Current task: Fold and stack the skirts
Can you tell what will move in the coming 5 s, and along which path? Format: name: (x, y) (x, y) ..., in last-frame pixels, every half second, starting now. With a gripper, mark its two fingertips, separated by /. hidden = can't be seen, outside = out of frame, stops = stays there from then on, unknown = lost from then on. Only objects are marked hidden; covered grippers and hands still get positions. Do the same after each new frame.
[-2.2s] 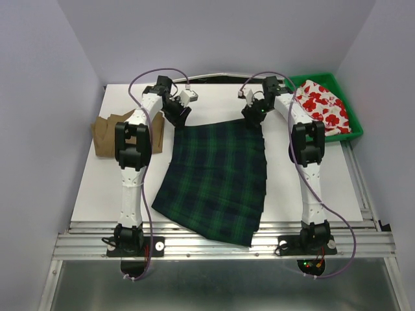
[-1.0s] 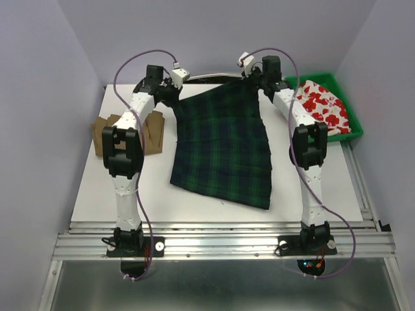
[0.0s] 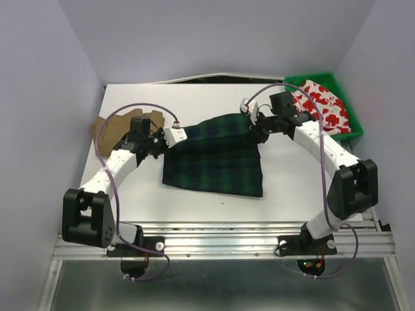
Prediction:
dark green plaid skirt: (216, 157) (215, 160) (215, 153) (213, 168) (211, 155) (216, 140) (221, 142) (217, 142) (214, 144) (211, 147) (209, 148)
robot's left gripper: (167, 145)/(167, 145) (176, 157)/(176, 157) (172, 128)/(172, 128) (168, 168)/(168, 168) (171, 175)/(171, 176) (181, 170)/(183, 175) (196, 145)/(204, 157) (199, 153)/(207, 161) (206, 172)/(210, 176) (207, 162)/(216, 167) (204, 171)/(212, 175)
robot's right gripper: (248, 136)/(248, 136) (247, 145)/(247, 145) (248, 114)/(248, 114) (245, 177)/(245, 177) (239, 164)/(239, 164) (243, 134)/(243, 134) (252, 118)/(263, 112) (251, 167)/(262, 166) (240, 149)/(248, 149) (240, 152)/(251, 154) (231, 176)/(239, 181)

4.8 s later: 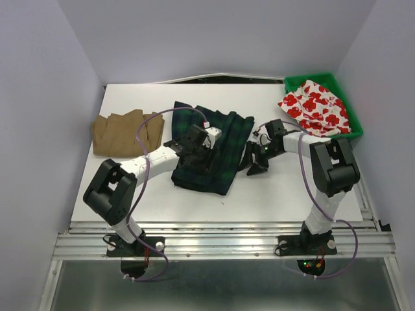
robot's left gripper: (204, 164)/(214, 169) (210, 175)/(210, 175) (217, 172)/(217, 172) (228, 179)/(228, 179) (229, 183)/(229, 183) (227, 186)/(230, 188) (227, 186)/(231, 189) (227, 186)/(231, 189) (222, 181)/(226, 183) stops
robot's right gripper: (237, 170)/(246, 174) (229, 180)/(233, 183) (229, 184)/(229, 184) (228, 183)/(228, 183) (232, 180)/(234, 182) (240, 120)/(247, 123) (235, 124)/(243, 129) (230, 124)/(236, 128) (233, 122)/(233, 122) (249, 132)/(249, 132) (250, 130)/(250, 130)

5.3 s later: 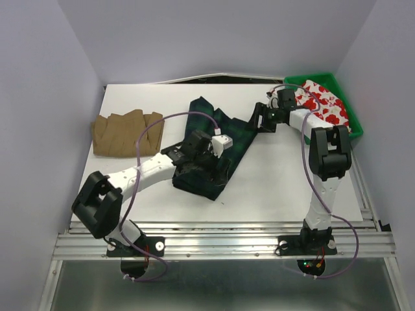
dark green plaid skirt: (212, 148) (213, 148) (215, 148) (219, 150) (216, 152) (216, 154) (222, 155) (221, 153) (216, 146) (215, 142) (211, 144)
robot's left gripper: (215, 171)/(227, 182) (185, 136)/(197, 141) (190, 162)/(197, 163) (189, 165)/(195, 167) (188, 168)/(194, 170) (190, 173)/(195, 174) (206, 160)/(212, 162) (193, 159)/(204, 164) (167, 163)/(171, 183) (176, 158)/(176, 175) (197, 165)/(194, 182)
robot's right gripper: (245, 127)/(256, 131) (219, 118)/(227, 118) (221, 151)/(229, 151) (222, 135)/(230, 133) (206, 119)/(211, 117) (202, 121)/(209, 118) (208, 100)/(215, 97) (210, 144)/(214, 145) (201, 133)/(207, 132) (205, 136)/(211, 136) (207, 157)/(209, 157)

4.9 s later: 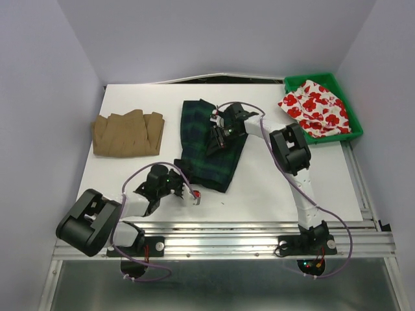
dark green plaid skirt: (212, 144) (208, 143) (207, 143) (207, 143) (210, 148) (210, 162) (211, 170) (210, 172) (212, 173) stops
robot's left gripper: (191, 161)/(188, 178) (204, 159)/(203, 178) (208, 165)/(208, 184) (204, 176)/(204, 178) (206, 180)/(206, 182) (207, 190)/(207, 192) (211, 180)/(211, 181) (210, 165)/(210, 166) (211, 161)/(211, 162) (211, 160)/(211, 161) (216, 157)/(215, 164)
robot's right gripper: (207, 156)/(209, 157) (207, 157)/(208, 157) (206, 157)/(208, 158) (207, 158)/(208, 159) (203, 135)/(212, 133) (207, 127)/(216, 125) (203, 156)/(204, 156) (199, 168)/(200, 167) (199, 167)/(200, 167) (199, 160)/(201, 160) (220, 125)/(224, 126)

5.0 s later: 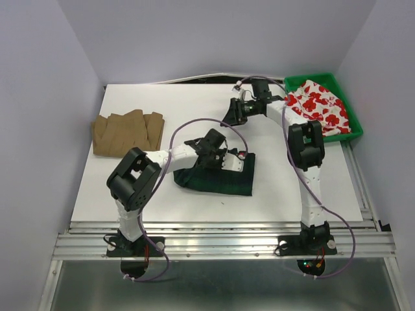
dark green plaid skirt: (215, 172) (213, 165) (213, 162) (212, 160) (210, 155) (209, 154) (206, 145) (204, 140) (203, 137) (202, 132) (206, 130)
robot's left gripper: (216, 157)/(215, 164) (215, 128)/(216, 139) (202, 155)/(205, 158) (201, 156)/(204, 154) (176, 144)/(189, 145) (171, 173)/(183, 165) (180, 165)/(188, 156) (175, 157)/(185, 149) (171, 153)/(182, 145) (170, 146)/(185, 140) (187, 139)/(187, 139)
robot's right gripper: (220, 125)/(224, 126) (246, 105)/(251, 105) (225, 161)/(228, 161) (227, 165)/(231, 166) (229, 153)/(240, 156) (236, 174)/(247, 183) (228, 162)/(235, 169) (229, 151)/(241, 155) (229, 134)/(240, 138) (228, 130)/(234, 131) (230, 130)/(230, 130)

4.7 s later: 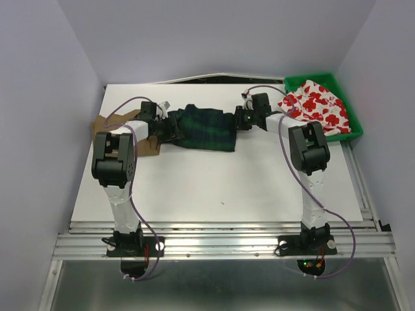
dark green plaid skirt: (201, 129) (209, 132) (203, 137) (190, 123) (169, 118) (138, 124) (133, 130) (129, 130) stops
robot's left gripper: (177, 141)/(186, 138) (187, 139)/(188, 139) (176, 140)/(178, 140) (165, 126)/(167, 127) (141, 111)/(143, 112) (109, 127)/(112, 127) (103, 141)/(107, 141) (82, 128)/(103, 129) (107, 114)/(112, 116) (110, 125)/(120, 125) (85, 103)/(109, 103)
robot's right gripper: (229, 130)/(232, 130) (232, 138)/(232, 138) (227, 142)/(227, 142) (215, 125)/(215, 125) (190, 111)/(190, 111) (158, 122)/(158, 122) (154, 127)/(160, 125) (167, 109)/(181, 105) (204, 121)/(216, 120) (232, 130)/(244, 131) (260, 118)/(277, 117)

